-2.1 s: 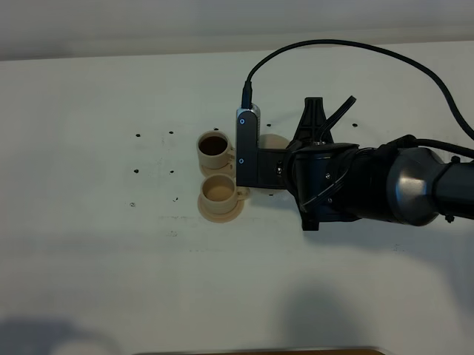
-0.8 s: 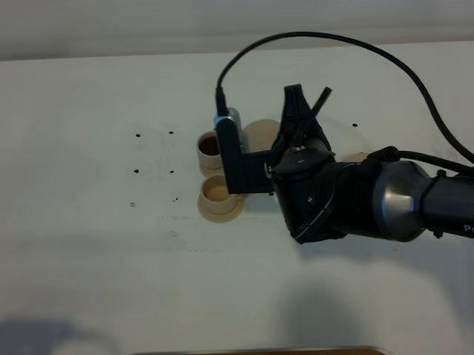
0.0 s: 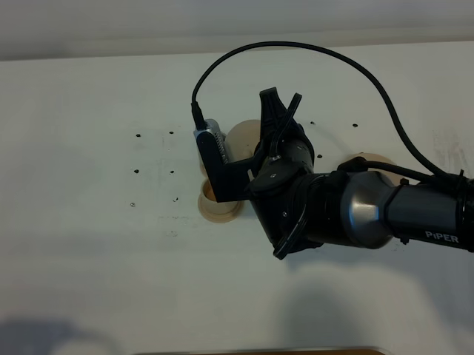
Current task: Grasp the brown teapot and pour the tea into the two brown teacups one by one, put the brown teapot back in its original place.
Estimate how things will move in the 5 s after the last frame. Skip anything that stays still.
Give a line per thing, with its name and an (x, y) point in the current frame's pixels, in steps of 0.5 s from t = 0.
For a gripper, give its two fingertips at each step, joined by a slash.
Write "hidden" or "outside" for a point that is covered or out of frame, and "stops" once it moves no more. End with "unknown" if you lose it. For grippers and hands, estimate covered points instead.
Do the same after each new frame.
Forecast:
black robot gripper: (286, 135)/(290, 143) (283, 137)/(287, 146) (283, 138)/(287, 146) (286, 128)/(290, 135) (282, 126)/(287, 133) (282, 124)/(287, 132) (282, 129)/(288, 136) (281, 132)/(287, 138) (279, 130)/(285, 136) (276, 128)/(283, 134) (274, 124)/(281, 130)

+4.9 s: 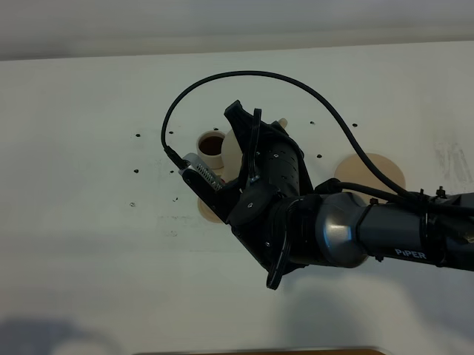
black robot gripper: (275, 124)/(281, 131) (273, 122)/(279, 129) (271, 120)/(278, 126) (271, 118)/(278, 124) (272, 116)/(279, 122) (274, 114)/(281, 120) (271, 115)/(279, 121) (269, 117)/(277, 123) stops

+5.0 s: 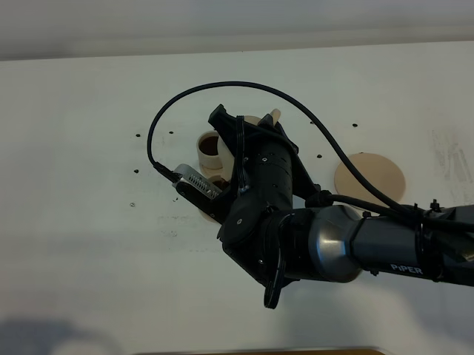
brown teapot: (247, 149) (247, 149) (247, 149) (247, 153) (263, 139) (265, 148) (262, 171) (259, 195) (256, 220) (259, 217) (289, 178)
black robot gripper: (267, 118)/(276, 124) (267, 118)/(276, 124) (267, 118)/(276, 124) (271, 125)/(278, 132) (297, 138)/(296, 146) (298, 163)/(292, 170) (293, 189)/(286, 196) (289, 215)/(282, 221) (285, 240)/(278, 247) (289, 238)/(281, 245) (318, 198)/(310, 205)

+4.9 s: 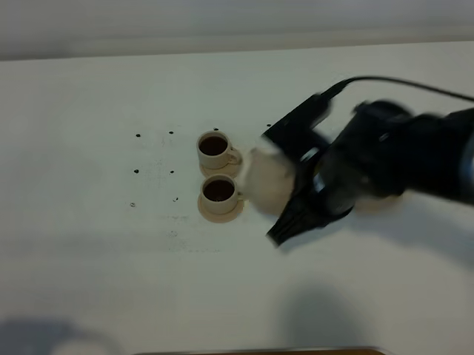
brown teapot: (275, 183) (360, 152) (368, 167) (374, 171) stops
black robot gripper: (304, 203)/(297, 210) (386, 174)/(378, 179) (393, 188)/(385, 194) (398, 193)/(389, 198) (402, 193)/(386, 199) (412, 190)/(381, 200) (447, 158)/(414, 169) (473, 133)/(461, 142) outside outside outside

